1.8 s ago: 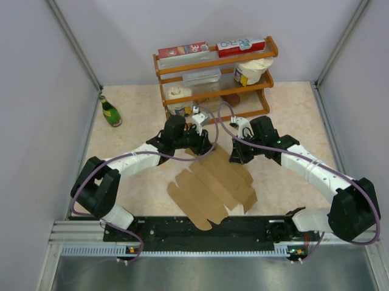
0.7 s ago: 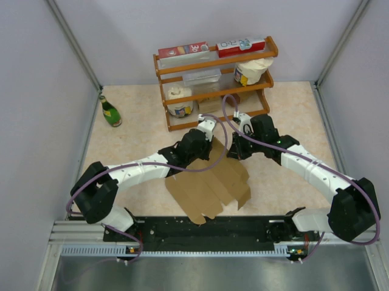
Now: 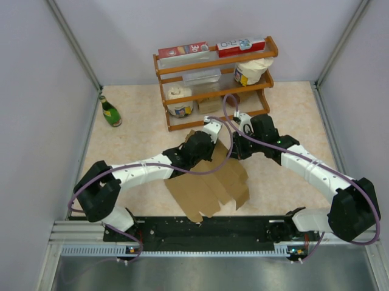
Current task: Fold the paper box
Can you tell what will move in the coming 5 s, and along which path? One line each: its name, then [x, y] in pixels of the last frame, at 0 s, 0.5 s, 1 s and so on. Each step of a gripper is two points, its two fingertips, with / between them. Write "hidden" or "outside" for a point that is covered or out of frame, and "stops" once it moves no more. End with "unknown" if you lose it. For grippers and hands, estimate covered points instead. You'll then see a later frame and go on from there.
brown cardboard box blank: [207, 176] [205, 176] [206, 177] [207, 177] [213, 183] [218, 185] stops
robot's left gripper: [211, 146]/[213, 147] [215, 147]/[217, 148] [222, 144]/[223, 145] [191, 136]/[200, 140] [190, 155]/[199, 161] [191, 160]/[201, 166] [195, 164]/[205, 171] [199, 165]/[205, 170] [201, 165]/[205, 168] [202, 168]/[205, 171] [203, 172]/[205, 173]
robot's right gripper: [227, 155]/[227, 155] [226, 156]/[226, 156] [226, 156]/[226, 156] [227, 157]/[227, 157] [231, 160]/[232, 160] [235, 163]/[235, 163] [233, 161]/[233, 161] stops

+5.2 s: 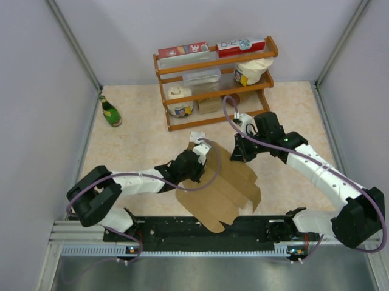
brown cardboard box blank: [217, 185] [217, 185] [217, 186] [217, 187] [217, 188] [219, 189] [219, 190] [218, 186] [221, 179] [224, 173] [224, 170]
robot's left gripper: [203, 170]/[204, 171] [204, 170]/[204, 170] [207, 171]/[209, 172] [207, 172]/[207, 173] [207, 173]/[207, 173] [209, 175]/[209, 175] [208, 176]/[210, 177] [202, 160]/[210, 164] [176, 135]/[185, 137] [169, 130]/[178, 131] [168, 130]/[177, 131]
robot's right gripper: [230, 159]/[230, 159] [229, 158]/[229, 158] [228, 158]/[228, 158] [228, 160]/[228, 160] [228, 159]/[228, 159] [228, 159]/[228, 159] [228, 159]/[228, 159] [230, 156]/[230, 156] [230, 152]/[230, 151] [232, 145]/[232, 145] [233, 148]/[233, 148]

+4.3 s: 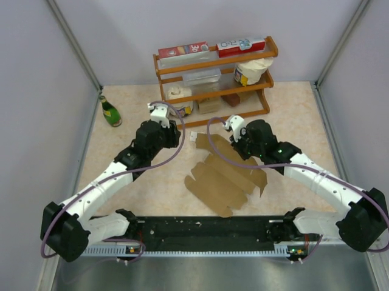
robot's left gripper: [170, 131]/[180, 133] [167, 129]/[177, 131] [172, 131]/[181, 133] [189, 132]/[193, 133] [200, 135]/[201, 136] [205, 140]/[205, 140] [209, 144]/[209, 144] [207, 144]/[207, 144] [192, 134]/[192, 134] [193, 130]/[193, 130] [189, 135]/[191, 135]

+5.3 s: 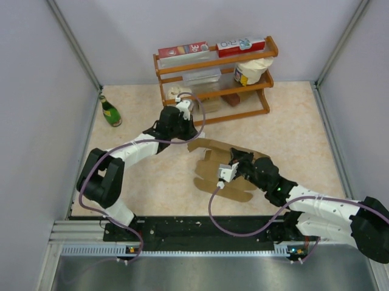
brown cardboard box blank: [227, 170] [227, 172] [226, 173] [224, 174] stops
robot's left gripper: [196, 132]/[197, 133] [201, 147]/[202, 147] [200, 152]/[201, 152] [200, 151]/[203, 153] [200, 154]/[203, 155] [201, 154]/[205, 157] [202, 155]/[208, 159] stops
robot's right gripper: [231, 149]/[231, 149] [229, 151]/[229, 151] [228, 152]/[228, 152] [227, 153]/[227, 153] [228, 151]/[228, 151] [228, 151]/[228, 151] [228, 152]/[228, 151] [227, 152]/[227, 152] [226, 153]/[226, 153] [224, 157]/[225, 154] [223, 158]/[224, 154]

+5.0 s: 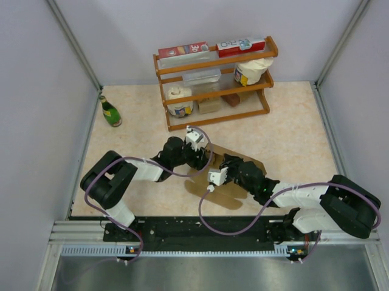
robot's left gripper: [201, 153]/[210, 160] [200, 153]/[209, 160] [201, 151]/[211, 158] [201, 152]/[212, 159] [201, 151]/[212, 158] [203, 151]/[210, 155] [205, 152]/[208, 154] [206, 153]/[206, 153] [201, 151]/[209, 155] [195, 154]/[204, 159] [189, 162]/[198, 166]
robot's right gripper: [223, 158]/[224, 154] [222, 160]/[223, 157] [222, 161]/[223, 158] [222, 161]/[222, 158] [222, 162]/[222, 159] [221, 162]/[222, 159] [221, 163]/[222, 160] [220, 164]/[220, 161] [219, 165]/[220, 161] stops

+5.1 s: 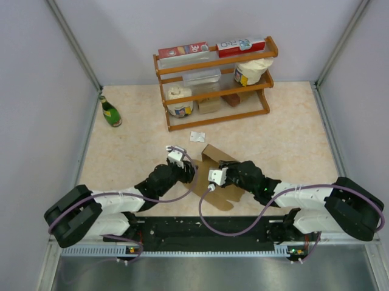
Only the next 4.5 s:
robot's left gripper: [188, 162]/[197, 166] [181, 159]/[192, 163] [179, 147]/[192, 150] [197, 119]/[210, 125] [222, 134]/[223, 135] [219, 139]/[219, 139] [213, 146]/[213, 146] [212, 147]/[212, 147] [210, 150]/[210, 150] [210, 151]/[210, 151]
robot's right gripper: [218, 167]/[219, 161] [215, 165]/[217, 155] [216, 160]/[222, 149] [243, 145]/[255, 142] [255, 154]/[266, 155] [255, 157]/[265, 158] [253, 158]/[264, 158] stops

